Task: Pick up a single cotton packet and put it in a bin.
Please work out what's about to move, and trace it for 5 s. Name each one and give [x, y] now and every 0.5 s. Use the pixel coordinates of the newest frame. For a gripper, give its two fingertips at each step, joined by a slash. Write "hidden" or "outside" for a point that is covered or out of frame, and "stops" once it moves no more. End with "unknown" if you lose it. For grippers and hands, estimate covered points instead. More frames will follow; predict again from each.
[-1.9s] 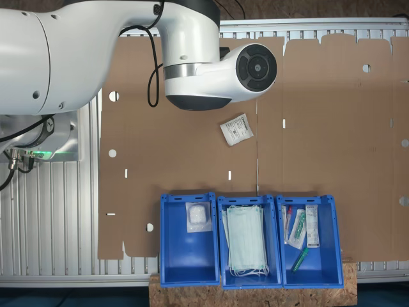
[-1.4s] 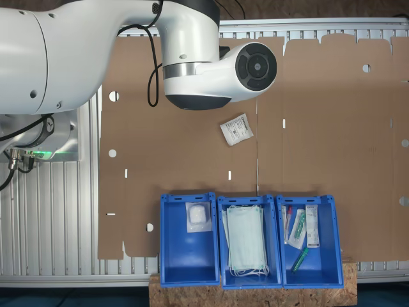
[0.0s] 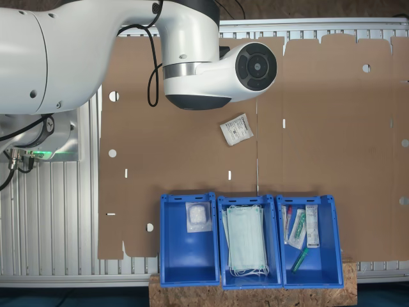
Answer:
gripper: [228, 85]/[198, 94] [228, 85]/[198, 94] [228, 85]/[198, 94] [229, 85]/[199, 94] [236, 88]/[206, 99] [243, 89]/[214, 102] [245, 101]/[217, 115] [246, 113]/[220, 127] [246, 117]/[221, 131] [249, 125]/[225, 138] [251, 129]/[226, 141]

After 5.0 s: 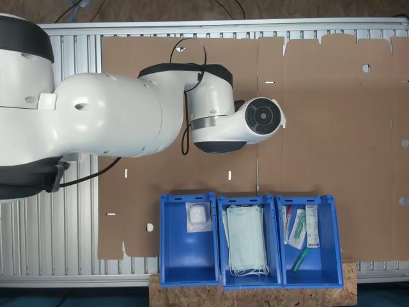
gripper: [251, 129]/[226, 141] [247, 127]/[223, 139] [249, 126]/[225, 138] [251, 128]/[228, 140] [251, 127]/[228, 139] [251, 127]/[228, 139] [251, 127]/[228, 139] [251, 127]/[229, 139] [243, 131]/[237, 134] stops

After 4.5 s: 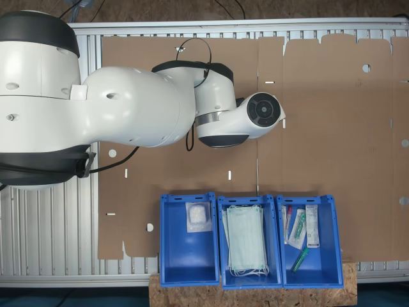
gripper: [241, 132]/[238, 134] [241, 132]/[238, 134] [244, 132]/[241, 134] [260, 130]/[256, 132] [253, 140]/[248, 142] [232, 182]/[227, 183] [215, 217]/[211, 219] [202, 227]/[197, 229] [197, 233]/[192, 235] stops

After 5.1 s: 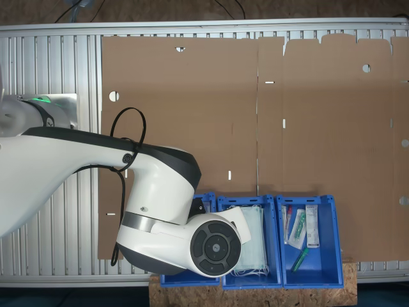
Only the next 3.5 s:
gripper: [196, 235]/[191, 236] [196, 235]/[191, 236] [196, 234]/[191, 236] [206, 230]/[181, 241] [209, 229]/[178, 242] stops

